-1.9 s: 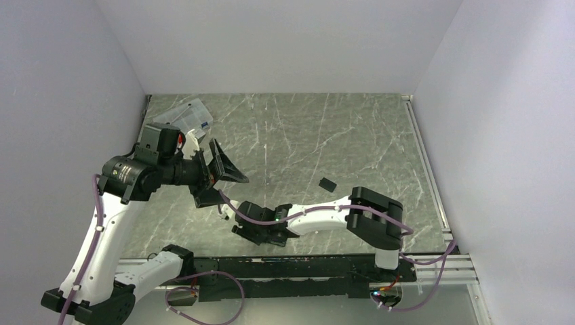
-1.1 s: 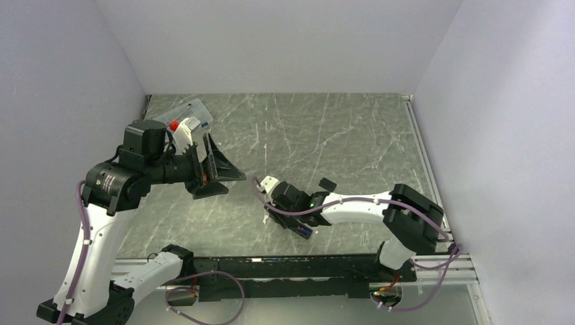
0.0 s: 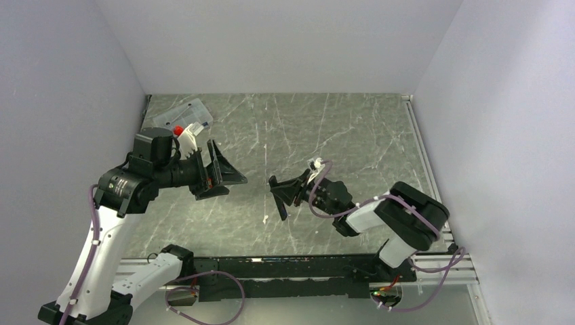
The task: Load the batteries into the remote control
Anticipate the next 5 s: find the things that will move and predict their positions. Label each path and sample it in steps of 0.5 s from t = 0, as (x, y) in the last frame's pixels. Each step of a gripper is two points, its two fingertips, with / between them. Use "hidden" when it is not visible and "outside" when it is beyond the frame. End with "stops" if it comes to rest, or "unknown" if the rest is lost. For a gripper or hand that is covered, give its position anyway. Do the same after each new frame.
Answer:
black remote control: (279, 198) (278, 178) (278, 164) (284, 167) (290, 170) (295, 182) (293, 210) (285, 223) (278, 227) stops
robot's left gripper: (229, 190)/(246, 179) (230, 189)/(246, 179) (229, 188)/(246, 178) (231, 182)/(247, 173) (229, 182)/(246, 174) (222, 183)/(242, 176) (212, 185)/(235, 179) (205, 189)/(229, 184) (195, 193)/(222, 188) (193, 193)/(220, 188) (201, 199)/(227, 193)
robot's right gripper: (271, 189)/(275, 185) (261, 182)/(264, 175) (276, 154)/(279, 146) (300, 104)/(302, 94) (294, 138)/(296, 127) (287, 169)/(290, 161) (279, 207)/(284, 200) (266, 219)/(270, 211) (263, 227)/(267, 218) (260, 220)/(272, 195) (277, 196)/(294, 179)

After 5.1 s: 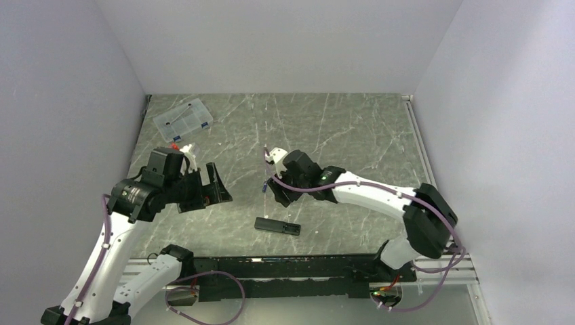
robot's left gripper: (206, 204)/(231, 197) (213, 213)/(235, 204) (214, 214)/(236, 203) (216, 212)/(237, 202) (218, 212)/(239, 202) stops
robot's right gripper: (277, 199)/(287, 188) (274, 199)/(279, 193) (276, 203)/(279, 198) (277, 201)/(277, 200) (285, 210)/(285, 210) (284, 219)/(284, 219) (285, 225)/(285, 224) (286, 227)/(286, 226) stops

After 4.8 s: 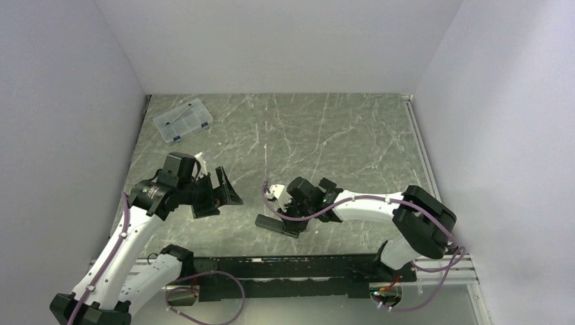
black and copper battery: hidden hidden (289, 229) (289, 229) (289, 229) (288, 231) (283, 238) (275, 238) (267, 235) stops
robot's left gripper: (220, 211)/(241, 201) (220, 211)/(242, 201) (222, 212)/(243, 202) (226, 216)/(246, 206) (227, 218)/(247, 207) (227, 219)/(247, 208) (226, 220)/(246, 210) (219, 226)/(240, 215) (222, 230)/(243, 218) (236, 229)/(253, 216) (244, 234)/(259, 220)
robot's right gripper: (286, 230)/(287, 227) (284, 229)/(286, 226) (283, 226)/(285, 221) (292, 211)/(293, 210) (298, 219)/(298, 219) (297, 229)/(297, 229) (292, 239)/(292, 239) (279, 245)/(279, 245) (270, 240)/(270, 240) (271, 235)/(273, 233) (271, 229)/(277, 224)

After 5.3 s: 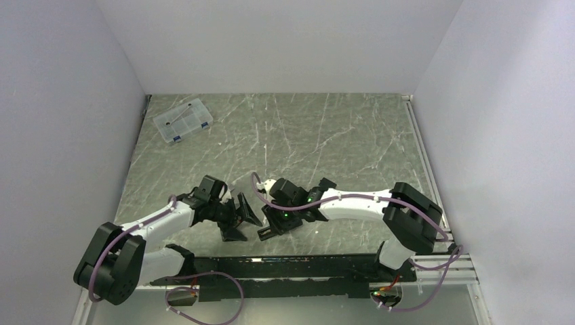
robot's left gripper: (246, 238)/(261, 225) (250, 237)/(259, 228) (253, 237)/(257, 234) (253, 241)/(257, 238) stops

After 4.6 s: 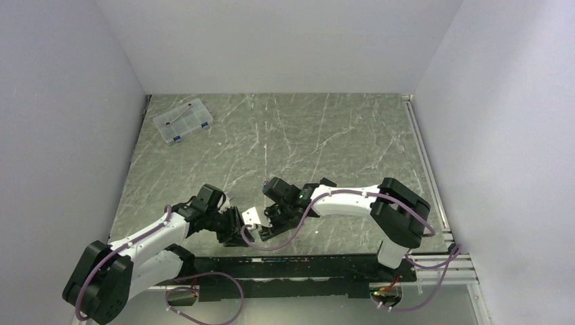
robot's left gripper: (248, 244)/(253, 240) (248, 244)/(254, 240) (252, 242)/(255, 239) (255, 237)/(258, 235) (256, 235)/(260, 232) (257, 233)/(262, 230) (260, 231)/(263, 228) stops
robot's right gripper: (272, 230)/(272, 229) (275, 226)/(275, 224) (275, 226)/(275, 225) (274, 228)/(274, 226) (272, 229)/(271, 228) (272, 229)/(271, 227) (272, 229)/(272, 227) (273, 230)/(273, 228) (273, 230)/(273, 227) (268, 228)/(268, 220) (268, 226)/(268, 218)

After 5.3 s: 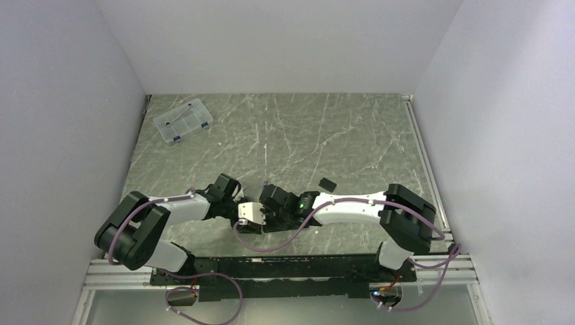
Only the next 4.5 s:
robot's right gripper: (271, 224)/(270, 216) (275, 214)/(277, 207) (270, 219)/(274, 215) (271, 222)/(274, 221) (274, 223)/(277, 221) (275, 224)/(278, 222) (276, 224)/(277, 224) (275, 225)/(276, 224) (275, 224)/(277, 223) (277, 221)/(281, 218)

